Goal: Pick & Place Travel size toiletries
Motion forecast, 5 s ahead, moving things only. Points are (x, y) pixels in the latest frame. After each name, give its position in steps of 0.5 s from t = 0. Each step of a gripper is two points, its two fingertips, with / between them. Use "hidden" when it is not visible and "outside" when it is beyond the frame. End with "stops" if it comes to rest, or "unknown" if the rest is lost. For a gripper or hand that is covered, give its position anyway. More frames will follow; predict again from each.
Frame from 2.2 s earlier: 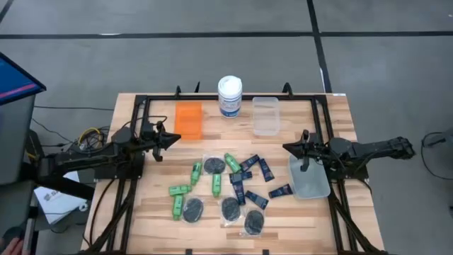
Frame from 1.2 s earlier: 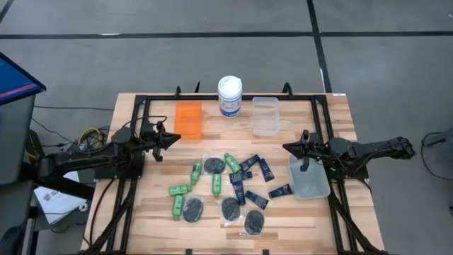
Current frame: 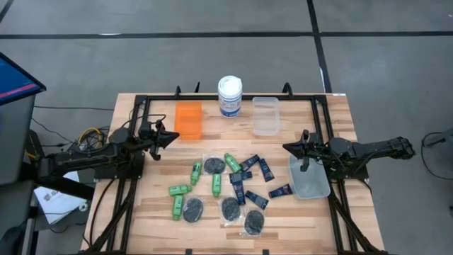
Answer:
robot's left gripper: (180, 134)/(180, 134) (164, 122)/(164, 122) (158, 108)/(158, 108) (206, 142)/(206, 142) (191, 166)/(191, 166) (184, 165)/(185, 165) (182, 166)/(189, 169) (186, 153)/(192, 156) (189, 163)/(195, 168) (189, 166)/(196, 172) (173, 138)/(173, 138)

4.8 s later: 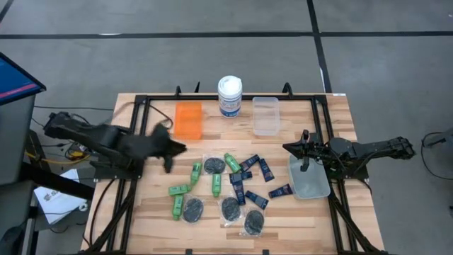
robot's left gripper: (185, 145)/(186, 147) (166, 144)/(166, 144) (167, 153)/(167, 153) (171, 160)/(171, 160) (173, 164)/(173, 164) (181, 164)/(181, 164) (195, 192)/(195, 195) (192, 178)/(195, 181) (189, 180)/(197, 187) (186, 180)/(195, 186) (187, 177)/(197, 182)

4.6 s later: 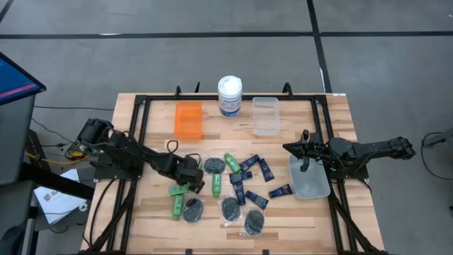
small green bottle: (196, 173) (196, 173) (196, 173) (196, 170) (196, 157) (188, 125) (185, 111) (187, 115) (188, 118) stops
robot's left gripper: (186, 180)/(196, 185) (187, 176)/(197, 181) (187, 178)/(196, 183) (187, 179)/(191, 181) (192, 174)/(195, 175) (187, 128)/(190, 128) (182, 117)/(185, 118) (182, 124)/(186, 125) (184, 124)/(190, 126) (190, 146)/(191, 152) (191, 181)/(191, 190)

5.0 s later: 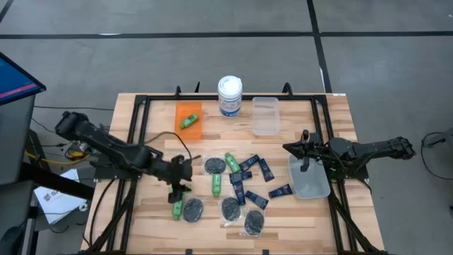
small green bottle: (180, 190) (180, 190) (180, 190) (179, 189) (177, 191) (180, 156) (185, 126) (190, 121) (193, 123) (195, 125) (197, 126)
robot's left gripper: (191, 181)/(191, 190) (190, 183)/(192, 195) (189, 182)/(191, 192) (189, 185)/(190, 190) (188, 186)/(189, 190) (196, 157)/(198, 160) (193, 106)/(196, 108) (195, 109)/(198, 111) (196, 114)/(199, 116) (198, 115)/(203, 120) (193, 135)/(198, 142)

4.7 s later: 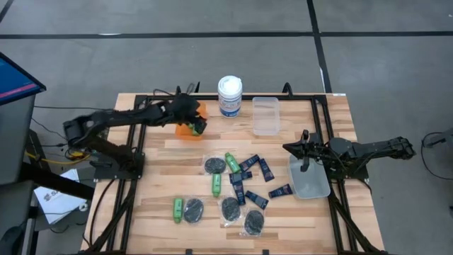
small green bottle: (178, 210) (178, 210) (178, 210) (178, 210) (178, 210) (179, 206) (181, 199) (183, 191) (188, 135) (184, 114) (185, 122)
robot's left gripper: (200, 115)/(206, 120) (190, 161)/(193, 168) (170, 212)/(174, 218) (166, 217)/(174, 218) (173, 207)/(181, 209) (173, 205)/(181, 207) (174, 204)/(181, 206) (182, 190)/(189, 191) (187, 135)/(194, 136) (180, 110)/(187, 111) (183, 118)/(189, 120)

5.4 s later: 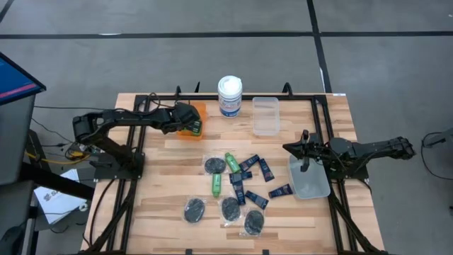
robot's left gripper: (183, 119)/(190, 121) (182, 120)/(190, 122) (192, 118)/(200, 121) (213, 151)/(213, 161) (223, 172)/(218, 185) (227, 174)/(228, 186) (213, 183)/(219, 190) (207, 179)/(216, 183) (207, 180)/(216, 184) (211, 181)/(220, 184) (213, 182)/(222, 185)

